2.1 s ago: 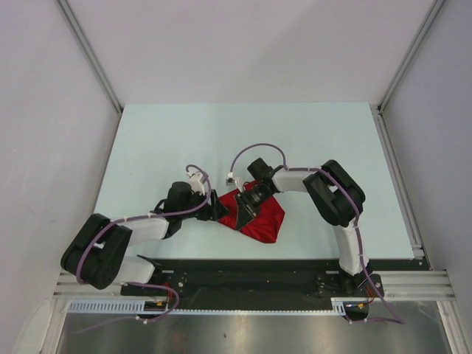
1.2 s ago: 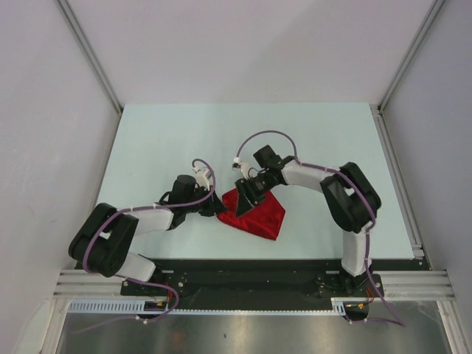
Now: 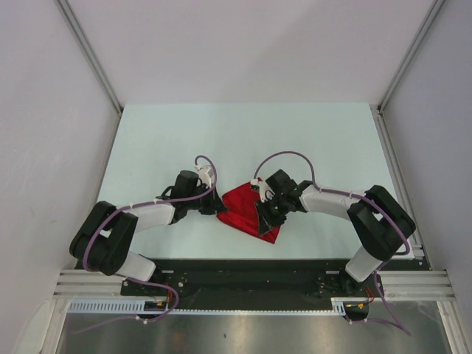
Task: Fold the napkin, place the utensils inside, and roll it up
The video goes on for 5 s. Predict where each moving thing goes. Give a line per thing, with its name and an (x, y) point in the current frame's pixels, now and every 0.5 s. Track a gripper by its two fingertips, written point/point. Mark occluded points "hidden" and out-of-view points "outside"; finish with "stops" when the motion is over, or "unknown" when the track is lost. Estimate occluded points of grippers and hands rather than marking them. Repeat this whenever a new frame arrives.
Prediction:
robot's left gripper: (226, 208)/(226, 208) (225, 209)/(225, 209) (225, 209)/(225, 209) (225, 209)/(225, 209) (225, 209)/(226, 209) (205, 203)/(218, 203) (211, 206)/(223, 208) (222, 208)/(231, 210) (231, 207)/(231, 207) (234, 204)/(234, 204) (234, 203)/(234, 203)
robot's right gripper: (260, 233)/(262, 232) (257, 225)/(270, 219) (234, 229)/(243, 212) (233, 229)/(240, 213) (234, 225)/(236, 221) (236, 229)/(237, 227) (236, 226)/(237, 226) (237, 225)/(237, 224) (237, 223)/(239, 224) (242, 209)/(250, 205) (241, 228)/(250, 213)

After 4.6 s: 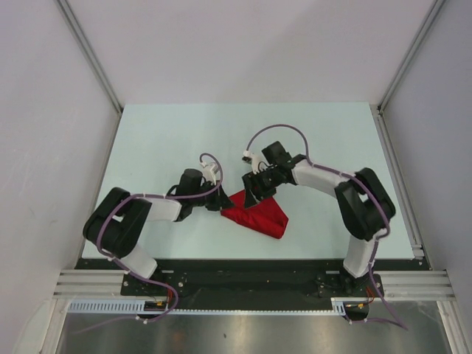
red cloth napkin: (257, 212) (256, 211) (256, 211) (255, 213) (254, 215) (253, 215) (252, 215) (252, 214) (250, 214) (249, 217) (249, 220)
robot's left gripper: (234, 204)/(234, 204) (234, 203)/(234, 203) (233, 203)/(235, 203) (214, 191)/(227, 190) (215, 208)/(226, 209) (220, 210)/(227, 211) (226, 207)/(226, 207) (229, 204)/(229, 204) (229, 205)/(229, 205) (213, 198)/(227, 198) (210, 203)/(223, 205)
robot's right gripper: (244, 207)/(253, 202) (243, 228)/(251, 213) (242, 221)/(247, 212) (243, 222)/(245, 219) (238, 222)/(239, 221) (237, 221)/(238, 221) (239, 209)/(245, 205) (238, 226)/(247, 210) (240, 218)/(248, 204) (237, 219)/(239, 216) (237, 221)/(238, 219)

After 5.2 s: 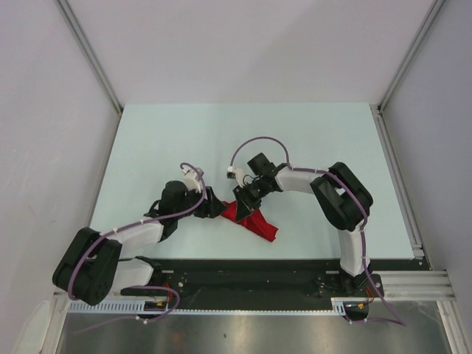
robot's left gripper: (214, 204)/(226, 206) (221, 206)/(230, 207) (228, 204)/(228, 204) (231, 203)/(231, 203) (232, 202)/(232, 202) (232, 203)/(232, 203) (231, 203)/(231, 203) (217, 199)/(231, 200) (214, 201)/(228, 203) (222, 199)/(232, 201) (231, 199)/(232, 199)
robot's right gripper: (236, 220)/(237, 219) (236, 219)/(237, 219) (238, 212)/(243, 208) (234, 224)/(242, 209) (238, 218)/(245, 204) (239, 218)/(246, 202) (240, 215)/(248, 200) (240, 218)/(243, 214) (240, 215)/(241, 214) (241, 213)/(242, 213) (241, 210)/(244, 211)

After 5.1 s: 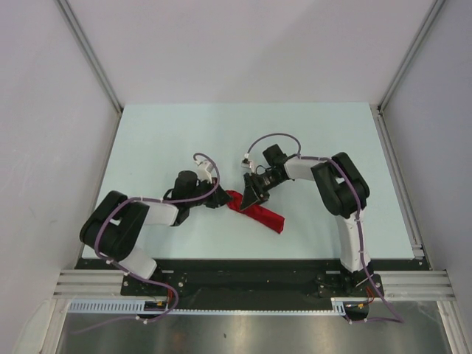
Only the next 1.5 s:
robot's left gripper: (232, 198)/(232, 198) (233, 196)/(235, 196) (224, 194)/(240, 193) (186, 178)/(206, 174)
robot's right gripper: (241, 209)/(245, 209) (251, 194)/(261, 189) (259, 196)/(273, 189) (276, 184)/(292, 177)

